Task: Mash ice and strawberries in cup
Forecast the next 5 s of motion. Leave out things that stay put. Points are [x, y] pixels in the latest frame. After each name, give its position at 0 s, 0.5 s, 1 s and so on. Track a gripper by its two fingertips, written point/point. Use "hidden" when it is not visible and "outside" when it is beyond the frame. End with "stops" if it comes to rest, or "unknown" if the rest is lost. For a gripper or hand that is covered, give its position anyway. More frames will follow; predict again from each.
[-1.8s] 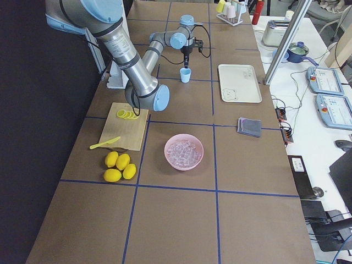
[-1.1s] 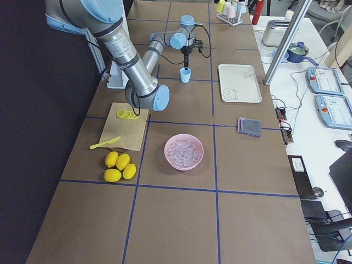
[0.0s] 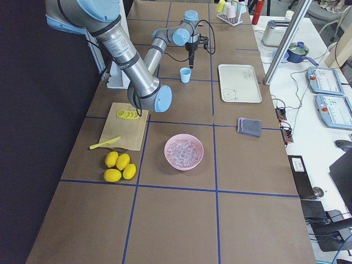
robot's left gripper: outside outside [192, 9]/[192, 14] [190, 22]/[191, 27] [190, 29]/[190, 34] [188, 32]/[188, 37] [187, 33]/[187, 38] [187, 33]/[187, 38] [187, 35]/[187, 37] [186, 33]/[186, 35] [188, 32]/[188, 34]
robot's right gripper: [192, 60]/[192, 68] [203, 67]/[204, 77] [213, 85]/[215, 96] [216, 109]/[221, 122] [213, 130]/[219, 146] [210, 136]/[215, 153] [209, 137]/[214, 154] [209, 137]/[214, 154] [209, 138]/[213, 155] [208, 140]/[212, 157] [205, 155]/[209, 175]

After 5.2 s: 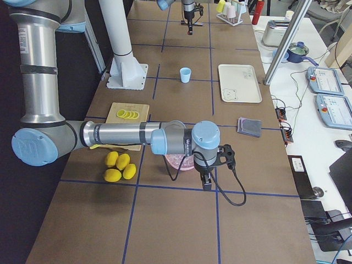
red strawberry: [190, 34] [191, 37] [190, 46] [188, 56] [186, 65] hidden hidden hidden hidden hidden hidden
robot's left gripper: [190, 33]/[190, 35] [192, 37]/[193, 39] [190, 52]/[191, 54] [188, 64]/[189, 66] [186, 67]/[187, 69] [185, 67]/[186, 70] [184, 65]/[186, 70] [184, 62]/[187, 69] [190, 48]/[190, 55] [197, 29]/[196, 36] [197, 14]/[196, 19]
robot's right gripper: [202, 164]/[206, 184] [196, 175]/[200, 196] [195, 176]/[198, 197] [195, 176]/[198, 196] [196, 176]/[198, 196] [196, 176]/[198, 196] [196, 175]/[199, 196] [196, 175]/[199, 196] [197, 175]/[200, 195] [199, 170]/[200, 190] [199, 168]/[201, 189]

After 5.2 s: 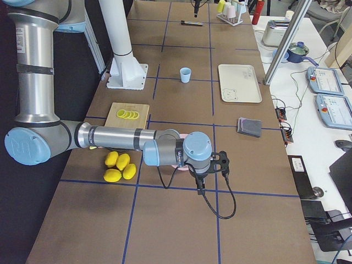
steel muddler with black tip: [192, 23] [192, 23] [192, 23] [192, 23] [192, 23] [192, 23] [192, 23] [192, 23] [198, 17] [205, 10] [210, 6]
robot's left gripper: [197, 12]/[195, 18] [197, 15]/[196, 21] [199, 19]/[198, 24] [199, 20]/[199, 24] [198, 20]/[197, 25] [197, 22]/[196, 27] [196, 23]/[195, 26] [195, 24]/[195, 25] [199, 22]/[198, 23] [209, 13]/[208, 14] [217, 3]/[216, 5]

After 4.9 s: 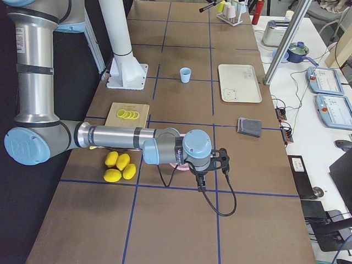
steel muddler with black tip: [210, 5] [209, 9] [207, 17] [200, 31] [195, 39] [192, 44] [191, 46] [189, 48] [190, 53] [190, 58] [190, 61]
robot's left gripper: [216, 4]/[215, 6] [216, 4]/[215, 6] [212, 12]/[210, 13] [206, 30]/[203, 31] [203, 35]/[200, 36] [188, 43]/[185, 44] [187, 43]/[184, 44] [192, 44]/[189, 46] [194, 50]/[190, 51] [193, 53]/[190, 55] [193, 57]/[190, 58]

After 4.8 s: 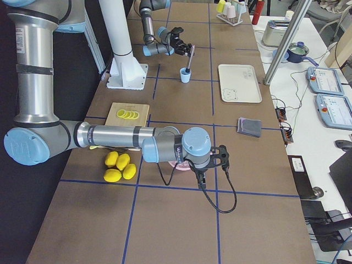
steel muddler with black tip: [190, 60] [190, 63] [191, 64] [191, 64] [190, 62] [194, 54] [198, 46] [203, 37] [209, 32] [208, 28] [202, 23]
robot's left gripper: [193, 55]/[190, 56] [194, 58]/[191, 60] [193, 59]/[190, 61] [194, 60]/[191, 61] [194, 59]/[191, 60] [193, 49]/[190, 50] [196, 35]/[192, 36] [206, 32]/[204, 32] [214, 31]/[213, 31] [216, 24]/[215, 24] [207, 18]/[208, 19]

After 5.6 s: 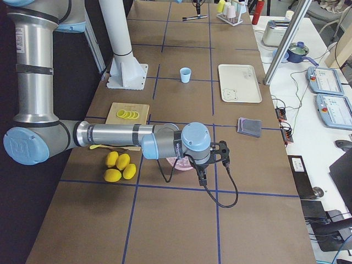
robot's left gripper: [199, 18]/[199, 19] [196, 17]/[195, 19] [194, 19]/[194, 21] [197, 20]/[197, 22] [197, 20]/[196, 22] [196, 21]/[195, 23] [194, 22]/[194, 23] [194, 20]/[194, 24] [196, 17]/[194, 23] [200, 3]/[197, 8] outside/[196, 2]

